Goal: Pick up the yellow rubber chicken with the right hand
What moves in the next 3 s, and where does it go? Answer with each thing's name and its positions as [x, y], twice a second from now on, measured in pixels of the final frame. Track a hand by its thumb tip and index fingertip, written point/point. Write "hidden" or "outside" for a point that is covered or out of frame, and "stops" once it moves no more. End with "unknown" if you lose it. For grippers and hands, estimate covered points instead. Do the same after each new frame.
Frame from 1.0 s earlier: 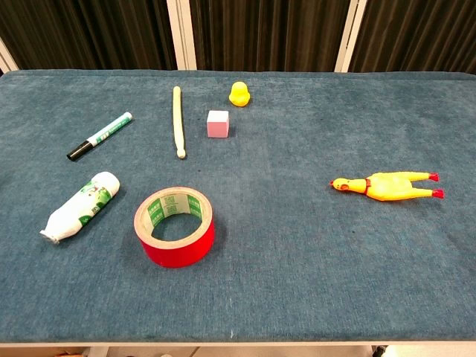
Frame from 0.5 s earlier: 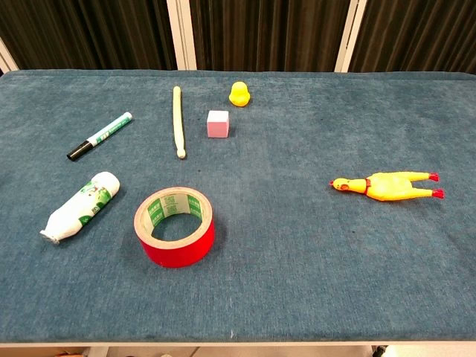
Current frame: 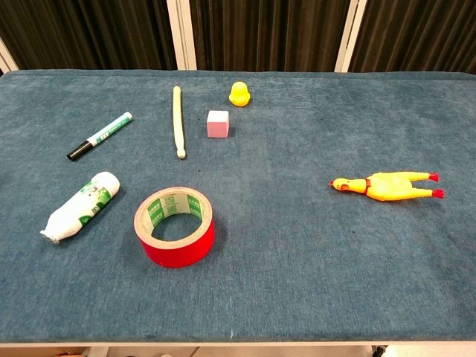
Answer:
yellow rubber chicken: [388, 186] [388, 186] [388, 186] [388, 186] [388, 186] [382, 173] [396, 123]
right robot hand: outside [463, 204]/[422, 135] [422, 211]/[391, 158] [392, 212]/[370, 170] [377, 206]/[367, 176] [367, 186]/[365, 163] [376, 137]/[382, 112]

